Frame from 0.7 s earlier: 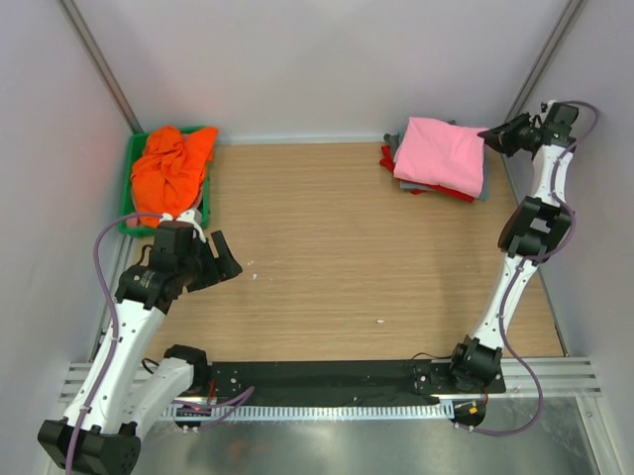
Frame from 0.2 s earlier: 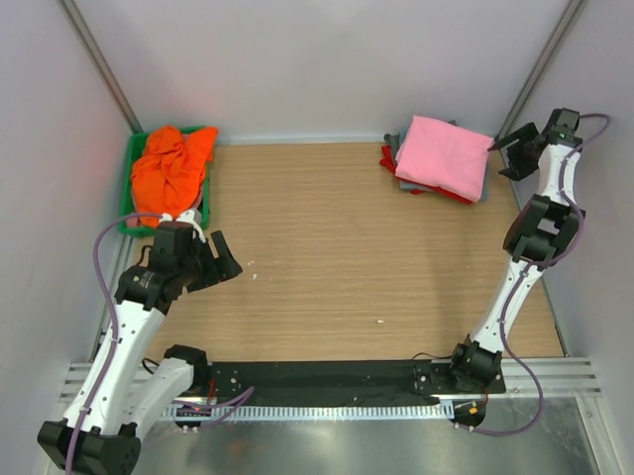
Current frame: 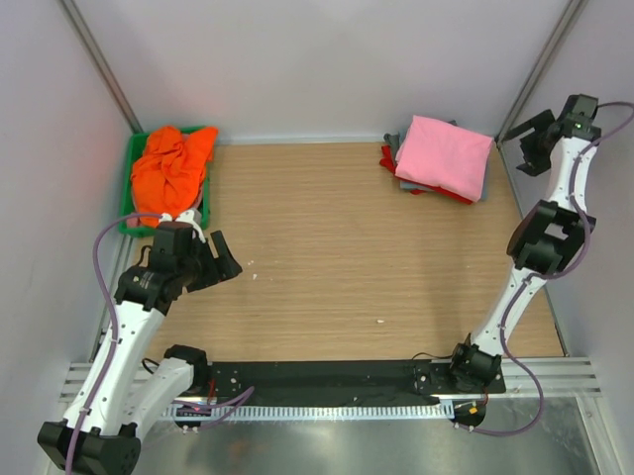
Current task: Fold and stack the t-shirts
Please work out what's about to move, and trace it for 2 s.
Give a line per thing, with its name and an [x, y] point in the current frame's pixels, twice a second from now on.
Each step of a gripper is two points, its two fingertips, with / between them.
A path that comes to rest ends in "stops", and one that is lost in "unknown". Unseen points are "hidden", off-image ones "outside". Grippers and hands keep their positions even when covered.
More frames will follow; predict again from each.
robot's left gripper: [215, 277]/[240, 268] [214, 277]/[240, 268] [212, 276]/[238, 267] [206, 275]/[232, 265] [196, 272]/[230, 259]
robot's right gripper: [507, 140]/[520, 166] [497, 123]/[523, 148] [401, 229]/[427, 242] [343, 278]/[379, 272] [337, 285]/[372, 278]

